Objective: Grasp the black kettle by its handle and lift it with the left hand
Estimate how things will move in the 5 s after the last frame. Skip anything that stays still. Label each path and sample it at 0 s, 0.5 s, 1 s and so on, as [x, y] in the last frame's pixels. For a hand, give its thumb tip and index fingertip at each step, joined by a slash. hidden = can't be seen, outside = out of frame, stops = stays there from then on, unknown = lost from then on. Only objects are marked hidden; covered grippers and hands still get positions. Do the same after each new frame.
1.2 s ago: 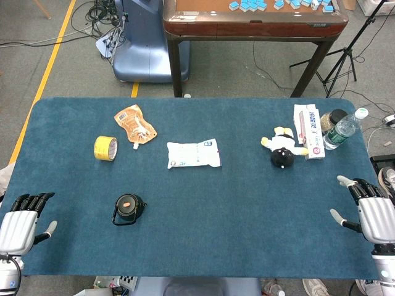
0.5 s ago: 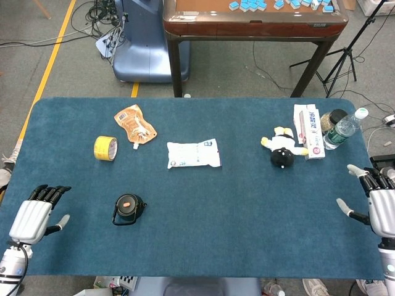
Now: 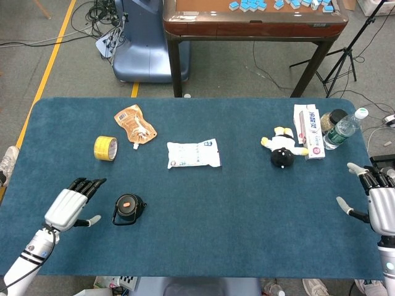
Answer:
black kettle: [129, 208] [129, 208] [129, 208] [129, 207] [131, 197] [133, 191] stops
left robot hand: [100, 216]/[106, 179] [117, 222]/[125, 185] [118, 226]/[133, 191] [121, 225]/[136, 189] [118, 213]/[131, 178] [114, 202]/[125, 166] [115, 215]/[124, 184] [122, 220]/[130, 194] [122, 219]/[129, 194] [120, 216]/[126, 192] [117, 216]/[124, 192]
right robot hand: [338, 197]/[347, 164] [340, 200]/[351, 166] [341, 201]/[351, 167] [344, 202]/[354, 168] [343, 201]/[353, 168] [343, 201]/[353, 168] [341, 202]/[351, 168] [347, 200]/[358, 166] [349, 201]/[361, 168] stops

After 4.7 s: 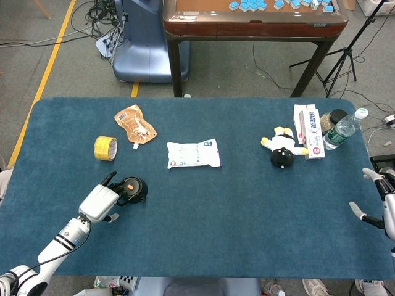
black kettle: [132, 191] [132, 191] [131, 193] [130, 195] [130, 198] [130, 200] [127, 208] [123, 201] [119, 200] stops
left robot hand: [118, 215]/[125, 191] [116, 217]/[123, 192] [120, 220]/[125, 198] [119, 225]/[125, 204] [125, 227]/[125, 207] [139, 224]/[127, 207] [142, 213]/[130, 203] [132, 194]/[121, 194] [125, 191]/[117, 191] stops
right robot hand: [351, 202]/[363, 169] [351, 203]/[363, 170] [352, 204]/[365, 171] [352, 205]/[365, 172] stops

